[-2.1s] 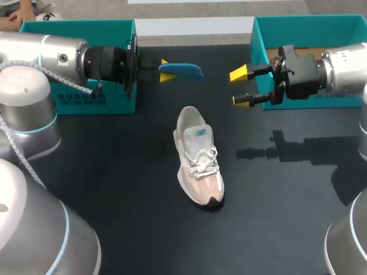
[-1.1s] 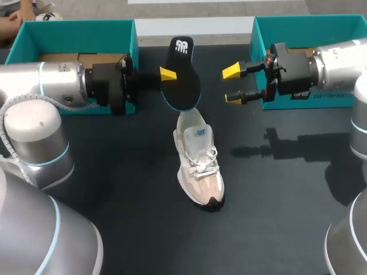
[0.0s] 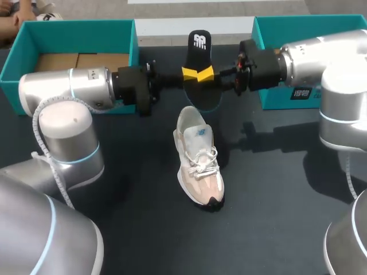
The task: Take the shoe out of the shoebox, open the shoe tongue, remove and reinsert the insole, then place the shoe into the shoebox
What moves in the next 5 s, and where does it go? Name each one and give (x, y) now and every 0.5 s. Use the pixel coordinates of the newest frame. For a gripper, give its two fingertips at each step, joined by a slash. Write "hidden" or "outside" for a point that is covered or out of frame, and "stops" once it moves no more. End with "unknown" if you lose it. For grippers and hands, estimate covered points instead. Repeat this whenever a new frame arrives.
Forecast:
black and blue insole: (202, 73) (202, 73) (203, 72) (203, 72) (203, 65) (202, 57) (202, 54) (199, 61) (192, 72) (187, 78) (187, 83)
robot's left gripper: (197, 78)/(197, 79) (197, 78)/(197, 80) (197, 78)/(197, 80) (194, 76)/(194, 82) (179, 68)/(178, 98) (164, 76)/(161, 110) (167, 79)/(160, 112) (160, 102)/(153, 131) (161, 120)/(154, 147) (167, 119)/(161, 146) (170, 116)/(166, 143)
robot's right gripper: (197, 82)/(198, 90) (197, 84)/(198, 90) (198, 84)/(198, 86) (198, 84)/(198, 85) (203, 79)/(203, 80) (198, 72)/(198, 72) (198, 73)/(199, 73) (200, 84)/(200, 83) (187, 95)/(187, 95) (185, 100)/(185, 100) (185, 105)/(185, 104)

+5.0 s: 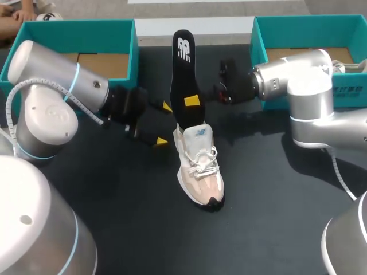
black and blue insole: (187, 83) (189, 93) (189, 106) (189, 114) (190, 117) (191, 117) (192, 120) (194, 130) (194, 130) (195, 137) (197, 143)
robot's right gripper: (185, 105)/(185, 104) (186, 114)/(186, 114) (187, 126)/(187, 126) (190, 136)/(190, 136) (189, 137)/(188, 136) (187, 130)/(186, 128) (188, 128)/(188, 128) (188, 138)/(188, 138) (189, 124)/(188, 123) (189, 138)/(189, 138) (189, 133)/(188, 132)

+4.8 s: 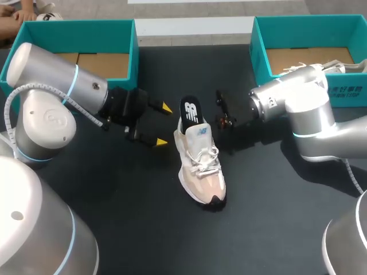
black and blue insole: (197, 143) (197, 144) (199, 149) (201, 154) (201, 155) stops
robot's left gripper: (169, 117)/(165, 144) (169, 117)/(165, 144) (169, 117)/(165, 144) (169, 117)/(165, 144) (169, 117)/(165, 144) (169, 117)/(165, 144) (169, 117)/(165, 144) (169, 117)/(165, 144) (169, 117)/(165, 144) (156, 105)/(149, 133) (135, 88)/(128, 117)
robot's right gripper: (189, 138)/(188, 137) (189, 126)/(189, 126) (190, 140)/(190, 140) (190, 134)/(190, 134) (190, 128)/(189, 128) (190, 137)/(190, 137) (189, 129)/(189, 128) (193, 111)/(193, 109) (206, 115)/(207, 115) (204, 107)/(204, 107) (208, 112)/(208, 112)

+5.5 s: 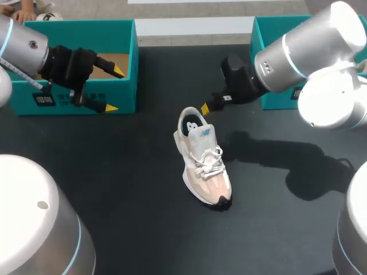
robot's right gripper: (203, 114)/(203, 114) (201, 120)/(201, 120) (200, 123)/(200, 123) (197, 134)/(197, 134) (197, 144)/(197, 144) (193, 135)/(193, 135) (190, 136)/(190, 136) (194, 136)/(194, 136) (200, 142)/(204, 141) (188, 146)/(210, 137) (185, 144)/(212, 133)

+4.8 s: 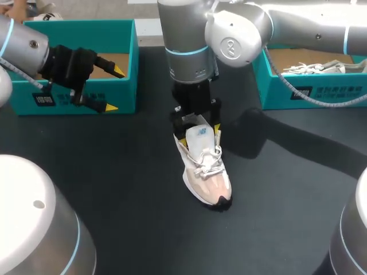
robot's right gripper: (186, 147)/(212, 136) (186, 133)/(214, 122) (196, 141)/(218, 134) (198, 139)/(207, 136) (191, 134)/(199, 131) (189, 131)/(199, 127) (186, 127)/(201, 108) (186, 119)/(190, 95) (194, 124)/(187, 103) (192, 123)/(188, 110) (190, 121)/(189, 118)

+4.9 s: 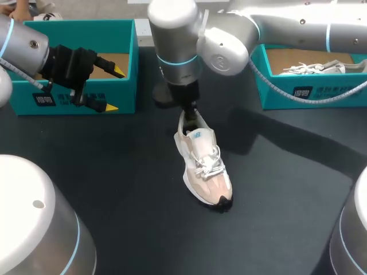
pink and white sneaker: (203, 158) (201, 125) (224, 77) (254, 56) (285, 42) (313, 30) (324, 27) (344, 27) (354, 23) (341, 16) (334, 13)
robot's right gripper: (191, 123)/(188, 117) (193, 92)/(193, 90) (208, 40)/(207, 37) (208, 31)/(207, 28) (245, 9)/(243, 7) outside outside (340, 0)/outside outside outside outside

